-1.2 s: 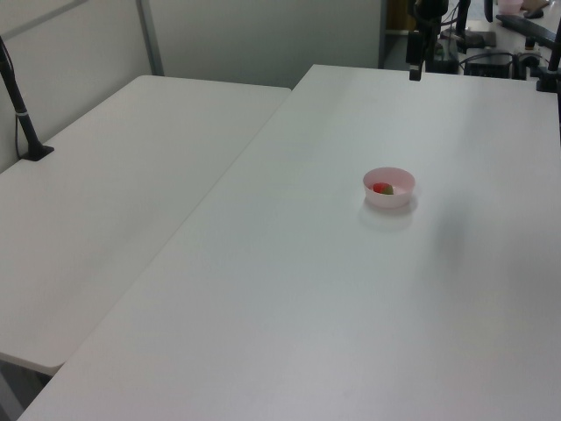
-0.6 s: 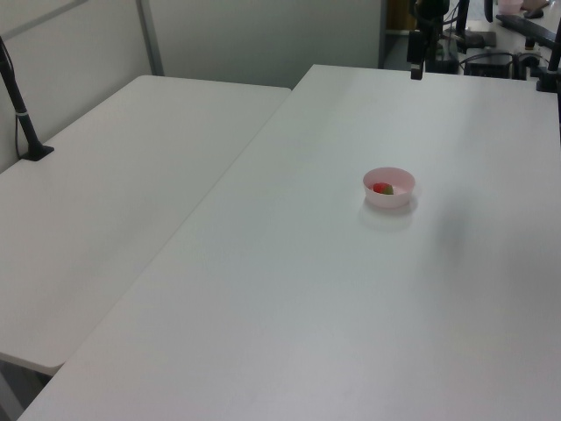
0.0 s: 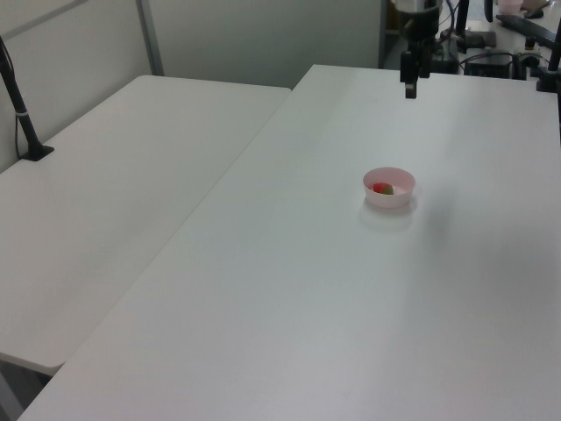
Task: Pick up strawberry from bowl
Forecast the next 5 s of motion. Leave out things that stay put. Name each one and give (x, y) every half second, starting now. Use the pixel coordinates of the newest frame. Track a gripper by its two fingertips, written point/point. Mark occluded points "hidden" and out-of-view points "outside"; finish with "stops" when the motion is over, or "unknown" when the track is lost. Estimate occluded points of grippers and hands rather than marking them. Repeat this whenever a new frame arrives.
red strawberry: (383, 189) (383, 189) (383, 189) (383, 189) (381, 189) (385, 170) (388, 143) (390, 134) (391, 141) stops
gripper: (425, 78)/(412, 97) (412, 116)/(400, 134) (399, 164)/(385, 180) (391, 183)/(378, 198) (390, 188)/(381, 199) (395, 172)/(387, 182) (396, 135)/(391, 145) (400, 126)/(396, 136) (400, 138)/(397, 149) (398, 100)/(389, 122) (401, 87)/(384, 106)

